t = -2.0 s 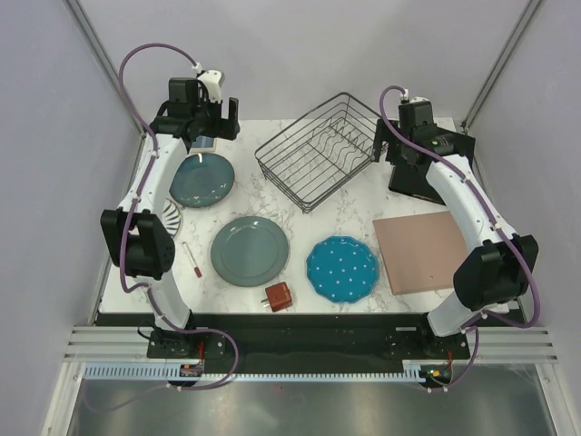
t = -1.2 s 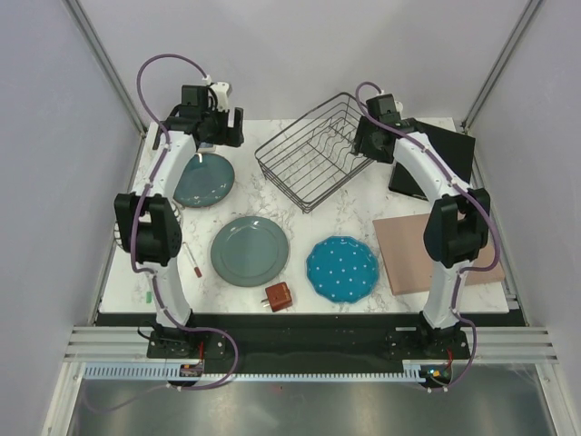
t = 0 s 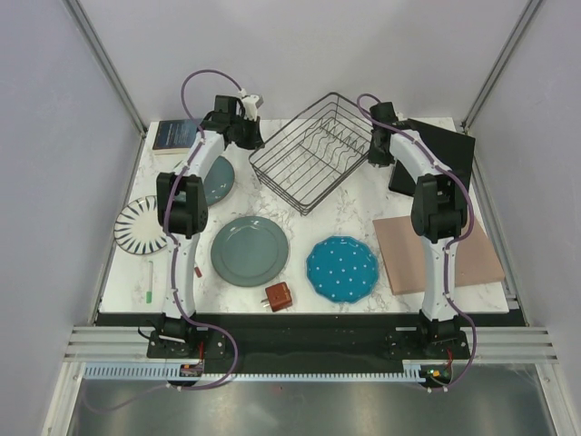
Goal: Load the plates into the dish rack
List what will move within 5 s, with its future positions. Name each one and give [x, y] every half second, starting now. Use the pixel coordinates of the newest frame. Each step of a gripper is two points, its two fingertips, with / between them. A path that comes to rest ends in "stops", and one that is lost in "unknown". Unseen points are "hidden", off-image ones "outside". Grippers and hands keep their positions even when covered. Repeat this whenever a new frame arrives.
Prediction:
black wire dish rack: [311, 153] [309, 155] [304, 154] [304, 154] [304, 154] [305, 155] [305, 156] [307, 156] [319, 151] [331, 149] [337, 149]
robot's left gripper: [265, 146]/[265, 146] [267, 147]/[267, 147] [283, 156]/[283, 156] [244, 129]/[267, 135] [226, 170]/[250, 170] [232, 174]/[255, 173] [237, 176]/[259, 174] [238, 167]/[260, 165] [239, 166]/[261, 164] [240, 166]/[262, 165] [243, 168]/[265, 167]
robot's right gripper: [375, 165]/[378, 166] [364, 150]/[368, 150] [356, 145]/[362, 146] [364, 146]/[380, 150] [339, 146]/[353, 151] [346, 159]/[357, 163] [342, 170]/[346, 172] [350, 166]/[350, 166] [361, 152]/[361, 152] [373, 150]/[373, 150] [378, 151]/[378, 151]

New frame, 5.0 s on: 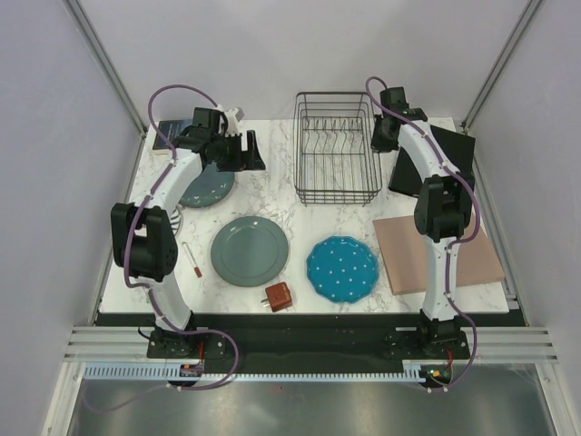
grey-green plate: [250, 251] [250, 251] [250, 251] [250, 251] [251, 251] [262, 245] [262, 244] [262, 246] [260, 247] [256, 251] [255, 254]
robot's left gripper: [243, 168]/[265, 167] [238, 171]/[261, 170] [192, 219]/[214, 210] [200, 247]/[215, 236] [215, 252]/[222, 246] [229, 245]/[229, 245] [229, 243]/[229, 243] [228, 250]/[228, 250] [227, 252]/[227, 252] [225, 258]/[225, 258] [220, 264]/[220, 264]
robot's right gripper: [378, 151]/[378, 151] [379, 149]/[393, 153] [344, 187]/[358, 188] [287, 225]/[297, 222] [281, 233]/[293, 231] [286, 242]/[298, 239] [287, 241]/[300, 237] [285, 241]/[300, 240] [281, 244]/[299, 242] [278, 255]/[295, 252] [278, 255]/[291, 253]

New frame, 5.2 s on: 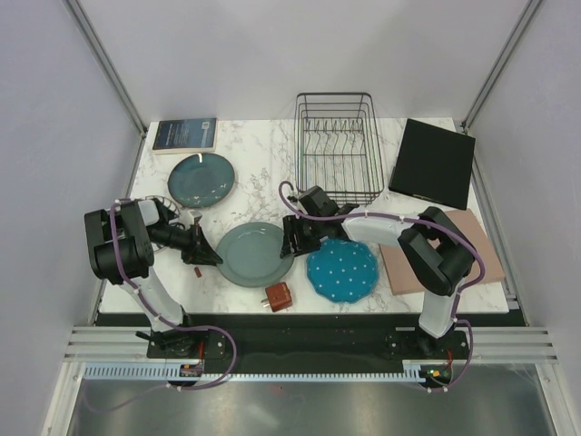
grey-green plate: [255, 254] [260, 244] [259, 238] [257, 228] [258, 219] [264, 208] [270, 198] [270, 200] [275, 201] [281, 204] [285, 206]
robot's left gripper: [222, 262]/[222, 262] [229, 251]/[229, 251] [229, 247]/[229, 247] [223, 237]/[223, 237] [223, 230]/[223, 230] [235, 217]/[235, 217] [237, 200]/[237, 200] [235, 198]/[235, 198] [241, 200]/[241, 200] [248, 206]/[248, 206] [248, 206]/[248, 206]
robot's right gripper: [280, 256]/[292, 255] [283, 246]/[297, 245] [281, 241]/[297, 240] [278, 227]/[294, 226] [280, 223]/[294, 224] [293, 214]/[307, 215] [296, 204]/[310, 205] [306, 208]/[319, 209] [305, 205]/[315, 211] [303, 201]/[308, 208] [304, 205]/[305, 206]

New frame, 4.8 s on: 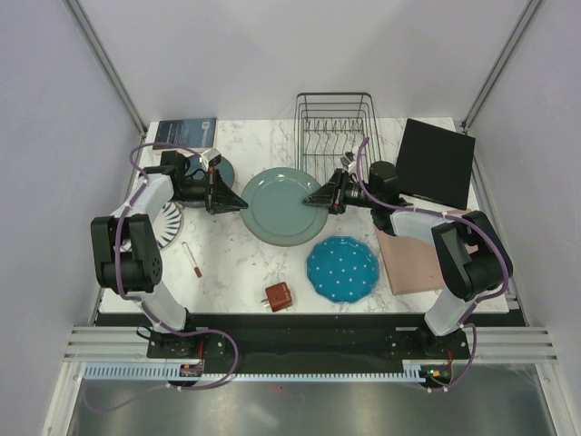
grey-green plate: [284, 206] [288, 205] [335, 104] [373, 111] [373, 111] [369, 117] stops
blue polka-dot plate: [342, 269] [342, 269] [342, 269] [342, 269] [342, 269] [342, 269] [342, 269] [342, 269] [342, 269] [340, 268] [323, 259]
robot's left gripper: [248, 206]/[248, 206] [249, 211]/[249, 201] [233, 172]/[240, 164] [196, 165]/[224, 169] [201, 182]/[228, 183] [201, 184]/[228, 185] [212, 197]/[238, 196] [274, 242]/[286, 240] [299, 261]/[306, 260] [311, 261]/[311, 261] [280, 243]/[280, 243]
robot's right gripper: [303, 203]/[305, 206] [309, 202]/[309, 202] [358, 104]/[358, 104] [396, 106]/[396, 106] [388, 108]/[388, 108] [375, 116]/[375, 116] [369, 111]/[386, 109] [388, 172]/[412, 172] [396, 208]/[420, 210] [392, 218]/[415, 221] [362, 234]/[382, 235]

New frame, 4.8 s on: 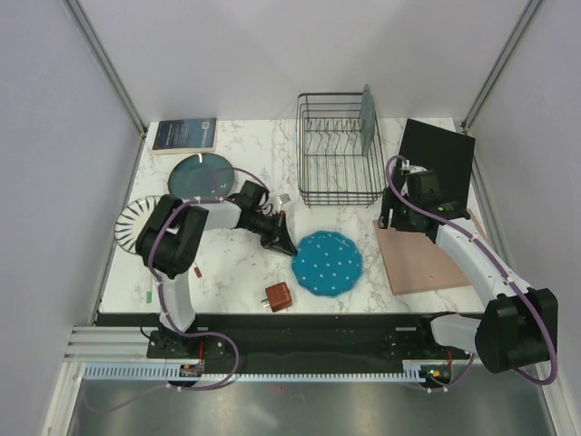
blue polka-dot plate: [327, 263] [314, 251] [312, 248] [316, 237] [320, 152] [342, 110] hidden hidden [358, 109] [357, 116] [360, 120]
robot's left gripper: [296, 253]/[296, 253] [279, 243]/[279, 243] [282, 247]/[282, 247] [275, 248]/[282, 244] [220, 190]/[239, 192] [172, 192]/[203, 194] [175, 196]/[206, 199] [177, 197]/[207, 199] [180, 199]/[209, 202] stops
robot's right gripper: [378, 223]/[401, 225] [345, 249]/[360, 252] [321, 246]/[332, 250] [326, 243]/[331, 244] [330, 142]/[336, 140] [350, 105]/[357, 105] [357, 89]/[364, 88] [354, 100]/[360, 98] [361, 101]/[367, 100] [358, 109]/[364, 108] [357, 117]/[368, 115]

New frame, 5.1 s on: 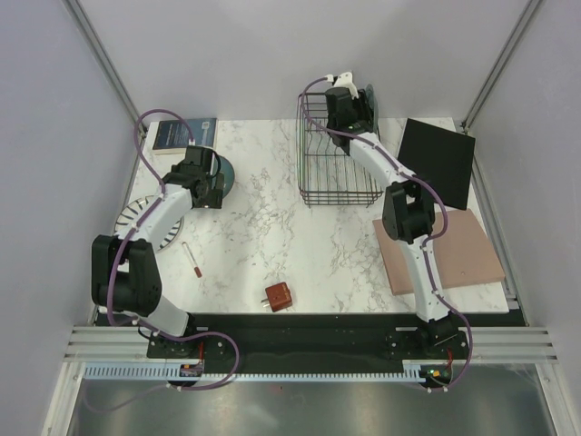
dark teal plate: [202, 180] [202, 180] [202, 180] [202, 180] [203, 181] [212, 178] [215, 173] [224, 167] [228, 167] [231, 166] [237, 165]
robot's left gripper: [181, 200]/[211, 203] [142, 185]/[171, 178] [152, 178]/[176, 172] [157, 182]/[173, 176] [176, 178]/[184, 173] [187, 172]/[187, 172] [188, 160]/[188, 160] [196, 156]/[196, 156] [202, 156]/[202, 156] [205, 157]/[205, 157] [207, 156]/[208, 152]
robot's right gripper: [359, 114]/[371, 111] [330, 112]/[353, 105] [285, 175]/[302, 164] [262, 188]/[277, 181] [261, 188]/[277, 180] [263, 189]/[280, 180] [271, 179]/[289, 171] [274, 152]/[284, 153] [250, 174]/[258, 176] [252, 174]/[255, 175] [261, 170]/[261, 170]

